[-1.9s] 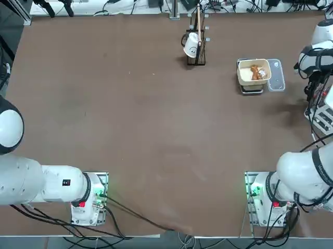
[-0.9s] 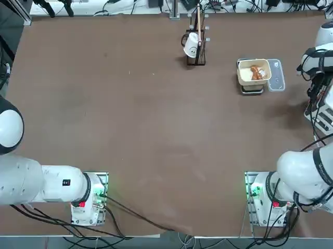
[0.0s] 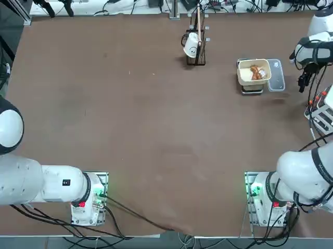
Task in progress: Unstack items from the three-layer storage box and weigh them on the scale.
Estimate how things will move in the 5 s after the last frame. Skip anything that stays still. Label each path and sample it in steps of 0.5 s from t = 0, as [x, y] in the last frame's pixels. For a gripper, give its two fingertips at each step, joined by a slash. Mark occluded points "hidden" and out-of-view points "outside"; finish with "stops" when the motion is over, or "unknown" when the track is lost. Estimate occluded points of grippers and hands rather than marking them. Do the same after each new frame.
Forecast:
dark translucent drawer with red knob: [318, 110] [318, 110] [318, 110] [318, 110] [318, 110] [318, 110] [318, 110] [318, 110] [318, 110] [316, 108] [311, 104]
right gripper: [301, 92]/[305, 87] [303, 100]/[308, 94] [305, 104]/[310, 98] [307, 106]/[311, 100] [307, 107]/[312, 101] [307, 106]/[311, 101] [308, 106]/[311, 101] [309, 105]/[311, 102] [309, 105]/[311, 102] [306, 102]/[308, 99] [301, 97]/[303, 94]

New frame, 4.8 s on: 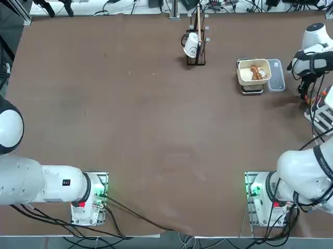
dark translucent drawer with red knob: [313, 106] [309, 102] [305, 98] stops
golden-brown ginger-like food piece: [310, 101] [306, 98] [302, 94] [301, 93] [301, 93] [301, 93] [301, 93] [301, 93] [301, 94] [300, 89] [299, 82]
right gripper: [303, 99]/[305, 96] [298, 94]/[300, 91] [294, 90]/[296, 87] [291, 86]/[293, 82] [292, 84]/[295, 78] [300, 86]/[303, 81] [298, 96]/[302, 90] [296, 98]/[302, 92] [297, 98]/[301, 92] [296, 92]/[300, 87] [293, 85]/[298, 80]

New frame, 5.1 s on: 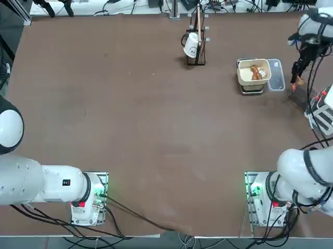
dark translucent drawer with red knob: [304, 97] [304, 97] [304, 97] [304, 97] [304, 97] [304, 97] [304, 97] [304, 97] [305, 99] [313, 106] [317, 109]
golden-brown ginger-like food piece: [298, 80] [274, 73] [262, 72] [260, 71] stops
right gripper: [293, 83]/[298, 78] [270, 75]/[277, 72] [258, 70]/[266, 71] [268, 69]/[278, 68] [281, 72]/[288, 69] [286, 79]/[290, 75] [285, 87]/[288, 82] [289, 91]/[291, 87] [291, 94]/[293, 90] [299, 102]/[302, 98] [304, 106]/[306, 102]

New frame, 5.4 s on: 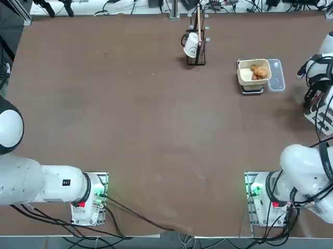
right gripper: [305, 107]/[308, 103] [306, 108]/[309, 104] [306, 108]/[309, 104] [306, 106]/[308, 102] [302, 89]/[305, 86] [296, 68]/[300, 66] [292, 51]/[300, 55] [295, 38]/[309, 44] [291, 28]/[308, 32] [284, 21]/[302, 22] [284, 16]/[302, 17]

